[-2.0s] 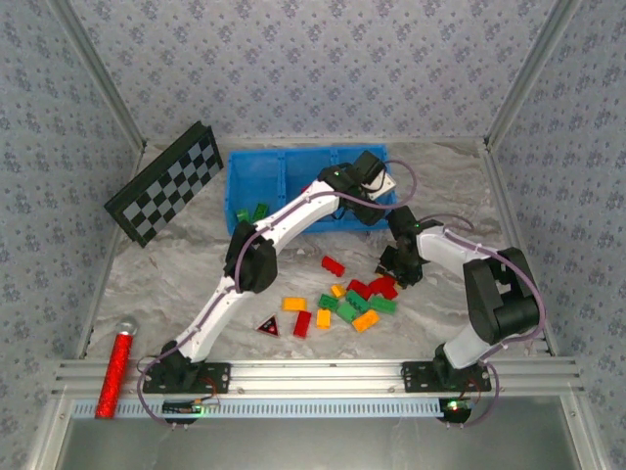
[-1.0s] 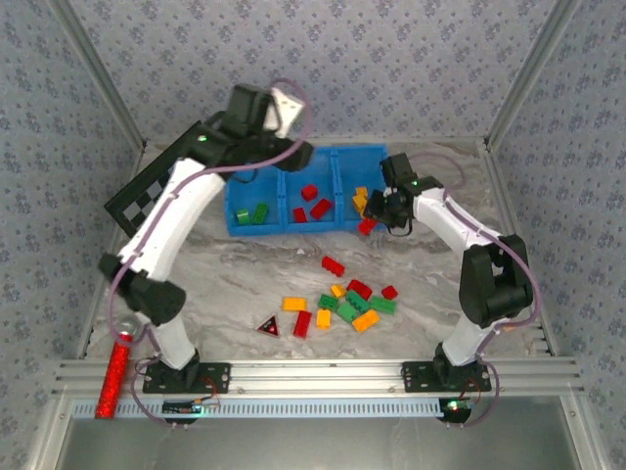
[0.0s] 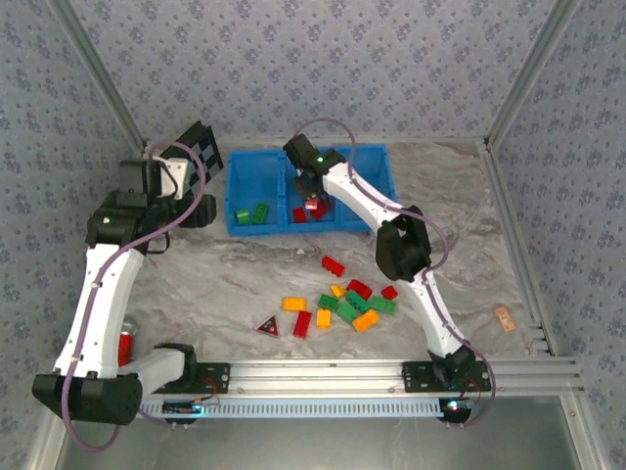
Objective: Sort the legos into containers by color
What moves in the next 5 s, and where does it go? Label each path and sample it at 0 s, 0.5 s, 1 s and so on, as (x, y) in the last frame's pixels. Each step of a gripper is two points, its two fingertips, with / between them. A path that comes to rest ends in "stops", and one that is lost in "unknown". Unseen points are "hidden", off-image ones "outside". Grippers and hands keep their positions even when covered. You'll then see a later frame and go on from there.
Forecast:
red lego brick: (333, 265) (333, 265) (333, 265) (333, 265) (333, 267) (324, 252) hidden hidden hidden (312, 206) (312, 206)
robot's left gripper: (178, 203)/(210, 205) (180, 209)/(212, 210) (188, 206)/(218, 206) (195, 212)/(224, 212) (192, 222)/(225, 220) (198, 227)/(228, 224) (202, 242)/(231, 236) (211, 246)/(241, 243) (225, 241)/(254, 241) (269, 276)/(293, 292) (271, 288)/(289, 310)
robot's right gripper: (308, 191)/(316, 187) (307, 204)/(320, 198) (309, 205)/(327, 194) (327, 266)/(346, 250) (324, 274)/(336, 263) (318, 251)/(323, 246) (300, 189)/(306, 185) (302, 205)/(315, 195) (326, 204)/(347, 190) (348, 260)/(369, 247) (359, 269)/(381, 258)

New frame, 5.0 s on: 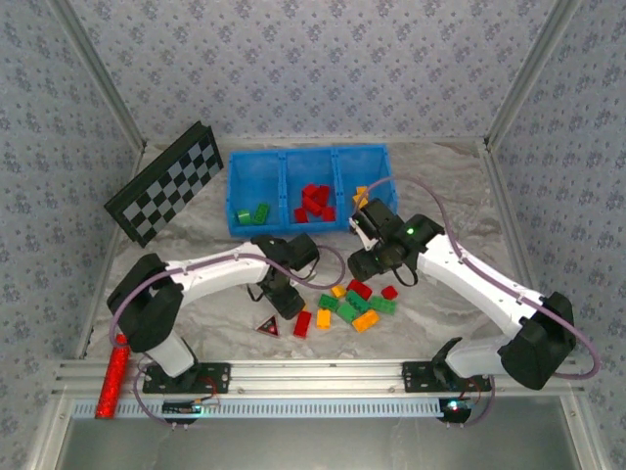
long orange lego brick: (365, 320) (365, 320) (365, 320) (365, 320) (365, 320) (381, 261) (388, 211) hidden (370, 177) hidden hidden
robot's left gripper: (271, 288)/(289, 310) (275, 286)/(294, 306) (269, 271)/(291, 288) (261, 259)/(284, 274) (253, 255)/(278, 269) (250, 253)/(275, 266) (244, 249)/(270, 262) (241, 250)/(268, 261) (240, 251)/(267, 261) (239, 246)/(266, 257) (240, 244)/(266, 255)
robot's right gripper: (359, 269)/(381, 257) (354, 300)/(375, 297) (364, 317)/(384, 327) (360, 314)/(379, 327) (358, 317)/(373, 327) (370, 303)/(377, 307) (384, 194)/(391, 193) (364, 170)/(369, 166) (366, 177)/(377, 170) (363, 171)/(377, 164) (340, 247)/(353, 242)

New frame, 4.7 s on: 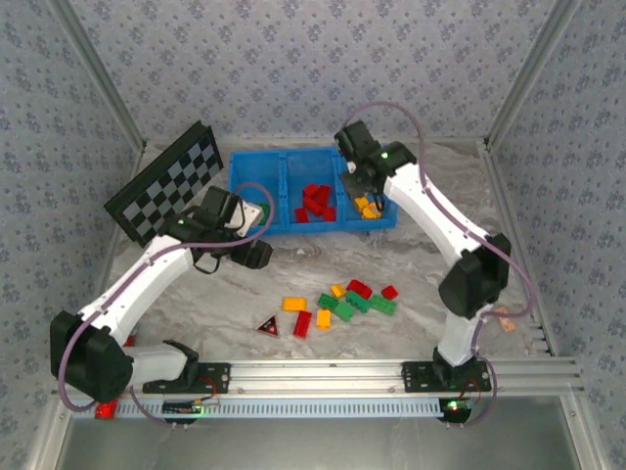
small orange lego brick: (337, 290) (337, 290) (337, 290) (340, 291) (341, 289) hidden hidden (355, 180) hidden hidden (355, 180)
robot's left gripper: (239, 244)/(266, 255) (240, 245)/(267, 256) (240, 246)/(267, 257) (240, 246)/(267, 257) (240, 247)/(267, 258) (242, 244)/(269, 255) (242, 244)/(269, 255) (244, 238)/(270, 249) (243, 235)/(271, 246) (217, 227)/(248, 230) (206, 233)/(237, 233)
robot's right gripper: (355, 187)/(370, 180) (338, 274)/(352, 269) (327, 290)/(340, 286) (334, 294)/(344, 290) (338, 288)/(344, 286) (362, 223)/(368, 222) (366, 179)/(371, 178) (356, 171)/(365, 170) (354, 176)/(366, 173) (314, 276)/(323, 257) (287, 311)/(289, 280)

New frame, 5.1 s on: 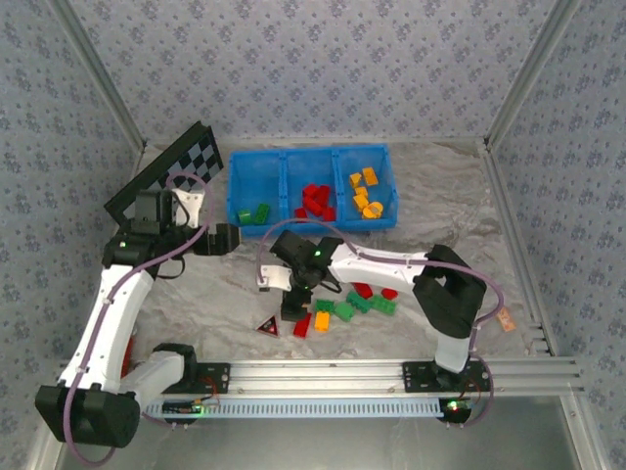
robot's left gripper: (205, 234)/(236, 234) (206, 236)/(237, 237) (206, 237)/(237, 237) (208, 238)/(239, 238) (209, 238)/(240, 238) (208, 230)/(239, 229) (201, 224)/(234, 225) (199, 222)/(232, 223) (209, 229)/(241, 231) (205, 230)/(238, 232) (203, 231)/(236, 233)
robot's right gripper: (286, 312)/(288, 281) (288, 310)/(288, 284) (290, 304)/(290, 296) (328, 215)/(332, 207) (351, 169)/(357, 163) (354, 173)/(362, 167) (361, 164)/(379, 152) (347, 242)/(371, 240) (337, 319)/(362, 320) (314, 333)/(339, 330) (313, 332)/(336, 328)

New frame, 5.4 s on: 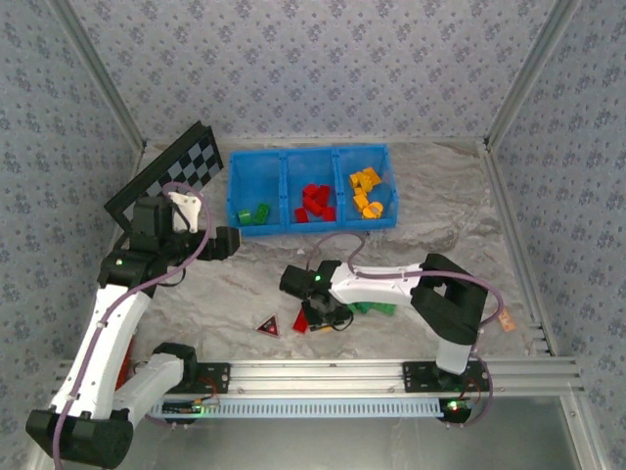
orange lego brick: (324, 324) hidden hidden hidden hidden hidden (376, 197) stops
red lego brick: (302, 319) (302, 319) (303, 320) (303, 320) (302, 320) (302, 321) (299, 290) (298, 218) (304, 183) (309, 193) (308, 196)
robot's left gripper: (203, 231)/(236, 234) (219, 245)/(250, 248) (261, 288)/(290, 303) (273, 303)/(303, 319) (289, 308)/(317, 322) (292, 311)/(314, 321) (301, 309)/(310, 313) (289, 190)/(300, 191) (301, 175)/(310, 175) (302, 183)/(318, 185) (303, 190)/(320, 191)
robot's right gripper: (320, 325)/(331, 322) (327, 276)/(336, 274) (375, 190)/(384, 189) (365, 180)/(373, 179) (360, 190)/(372, 187) (357, 184)/(375, 180) (363, 177)/(386, 171) (373, 204)/(397, 200) (372, 258)/(396, 253) (385, 294)/(408, 293) (382, 295)/(401, 295)

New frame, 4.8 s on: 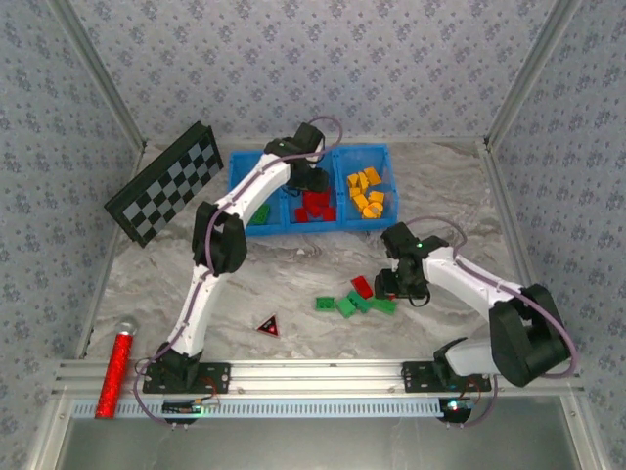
small red lego brick: (389, 292) hidden hidden (388, 281) (387, 282) (366, 222) hidden hidden (322, 186) stops
robot's left gripper: (302, 186)/(319, 188) (302, 181)/(320, 182) (295, 185)/(314, 187) (293, 182)/(312, 184) (288, 186)/(307, 188) (271, 187)/(291, 189) (246, 218)/(268, 218) (250, 231)/(272, 229) (299, 255)/(322, 257) (340, 271)/(363, 272) (346, 285)/(370, 284)
robot's right gripper: (383, 295)/(404, 295) (385, 295)/(398, 295) (383, 294)/(398, 293) (379, 277)/(396, 274) (380, 279)/(390, 276) (364, 235)/(373, 232) (309, 175)/(317, 171) (307, 193)/(317, 187) (311, 174)/(327, 164) (399, 169)/(421, 168) (401, 225)/(424, 228)

